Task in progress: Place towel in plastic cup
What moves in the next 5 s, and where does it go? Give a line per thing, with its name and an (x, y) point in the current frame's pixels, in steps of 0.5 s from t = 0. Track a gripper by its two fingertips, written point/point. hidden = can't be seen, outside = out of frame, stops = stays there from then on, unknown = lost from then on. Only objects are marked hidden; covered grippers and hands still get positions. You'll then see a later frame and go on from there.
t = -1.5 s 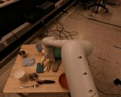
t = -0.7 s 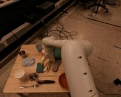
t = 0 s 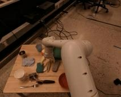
robot's right gripper: (42, 64)/(53, 62) (42, 64)/(53, 62) (42, 64)/(53, 62) (42, 64)/(53, 62) (39, 60)/(50, 57) (35, 58)/(47, 54) (32, 56)/(44, 51) (30, 56)/(40, 50) (29, 56)/(38, 50) (28, 57)/(37, 51) (26, 60)/(35, 53)

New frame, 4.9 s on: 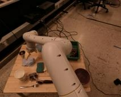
light blue towel: (29, 62) (29, 62) (29, 62) (28, 62) (27, 63) (27, 62) (29, 57) (35, 50) (38, 48) stops
robot's right gripper: (26, 60)/(35, 53) (25, 62)/(33, 55) (25, 63)/(33, 56) (27, 63)/(33, 57) (29, 62)/(31, 60) (30, 60)/(31, 59) (30, 54)/(31, 53) (35, 46)/(36, 46) (39, 44)/(40, 44) (40, 45)/(41, 45) (41, 45)/(41, 45)

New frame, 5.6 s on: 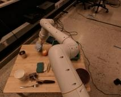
robot's right gripper: (41, 44)/(42, 43) (42, 44)/(43, 44) (41, 45)/(41, 45) (40, 46)/(41, 46) (40, 47)/(41, 47) (41, 47)/(41, 47) (43, 47)/(43, 47) (43, 47)/(43, 47) (42, 45)/(43, 45) (41, 43)/(41, 43) (40, 43)/(40, 43)

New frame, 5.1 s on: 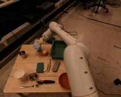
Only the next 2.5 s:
light blue towel: (37, 45) (37, 46) (37, 46) (38, 47) stops
robot's right gripper: (40, 43)/(40, 43) (40, 44)/(40, 44) (40, 44)/(40, 44) (41, 45)/(41, 45) (40, 46)/(43, 46) (38, 47)/(45, 45)

